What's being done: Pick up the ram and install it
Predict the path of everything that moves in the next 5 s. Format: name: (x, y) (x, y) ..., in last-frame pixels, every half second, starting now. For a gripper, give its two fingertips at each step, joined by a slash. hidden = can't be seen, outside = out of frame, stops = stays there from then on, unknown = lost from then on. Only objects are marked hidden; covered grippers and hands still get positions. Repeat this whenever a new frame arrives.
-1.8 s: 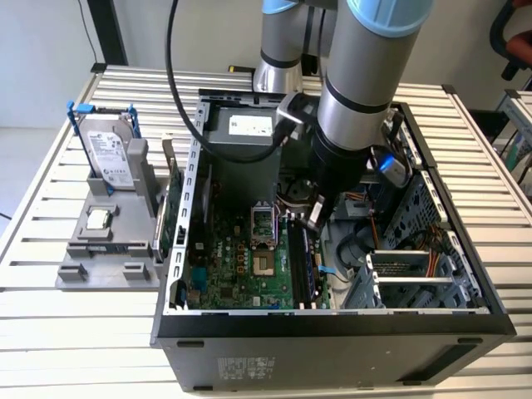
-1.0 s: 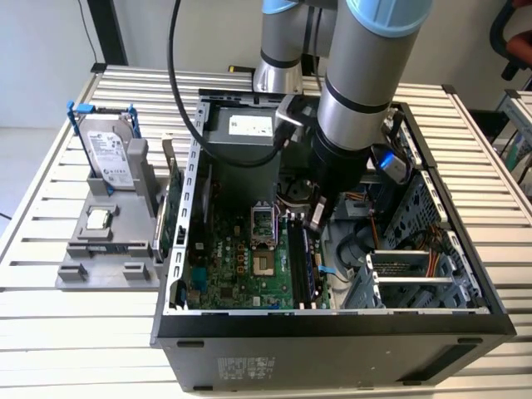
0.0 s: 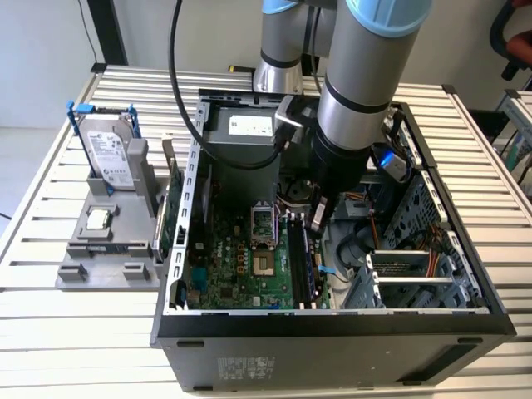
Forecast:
gripper: (272, 194)/(272, 194) (272, 195)/(272, 195) (271, 196)/(271, 196) (270, 196)/(270, 196) (270, 196)/(270, 196) (270, 196)/(270, 196) (270, 196)/(270, 196) (270, 196)/(270, 196) (270, 196)/(270, 196) (268, 205)/(268, 205) (267, 208)/(267, 208)

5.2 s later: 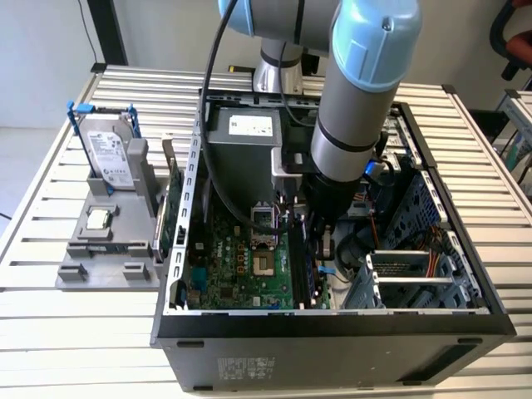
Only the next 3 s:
gripper: (267, 209)/(267, 209) (267, 209)/(267, 209) (269, 201)/(269, 201) (272, 193)/(272, 193) (274, 184)/(274, 184) (277, 175)/(277, 175) (280, 165)/(280, 165)

